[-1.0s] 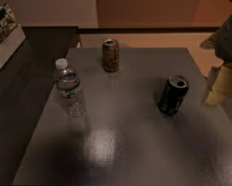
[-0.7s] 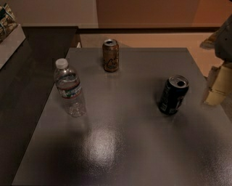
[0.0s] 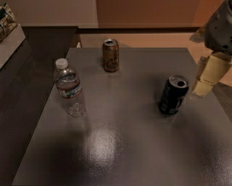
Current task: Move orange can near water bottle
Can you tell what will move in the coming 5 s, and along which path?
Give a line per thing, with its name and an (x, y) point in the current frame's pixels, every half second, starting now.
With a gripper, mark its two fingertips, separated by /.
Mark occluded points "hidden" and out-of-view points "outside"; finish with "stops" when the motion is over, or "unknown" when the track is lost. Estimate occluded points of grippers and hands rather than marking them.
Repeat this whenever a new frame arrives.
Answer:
robot gripper: (196, 96)/(191, 39) (175, 88)/(179, 37) (155, 79)/(166, 36) (142, 70)/(157, 32) (130, 65)/(146, 31) (120, 65)/(135, 32) (111, 65)/(126, 36) (107, 64)/(122, 35) (103, 61)/(119, 34) (103, 57)/(115, 38) (107, 54)/(110, 44)

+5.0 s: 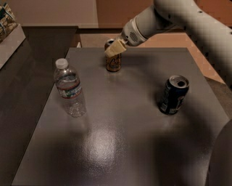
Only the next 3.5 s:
orange soda can: (113, 55) (115, 54) (113, 59) (107, 67) (103, 78) (100, 87) (99, 93) (99, 93)
robot gripper: (107, 54)/(110, 44) (109, 53)/(112, 43) (107, 58)/(110, 46) (103, 67)/(104, 53) (98, 79)/(99, 64) (95, 89)/(95, 73) (94, 95)/(93, 79) (100, 106)/(96, 66)

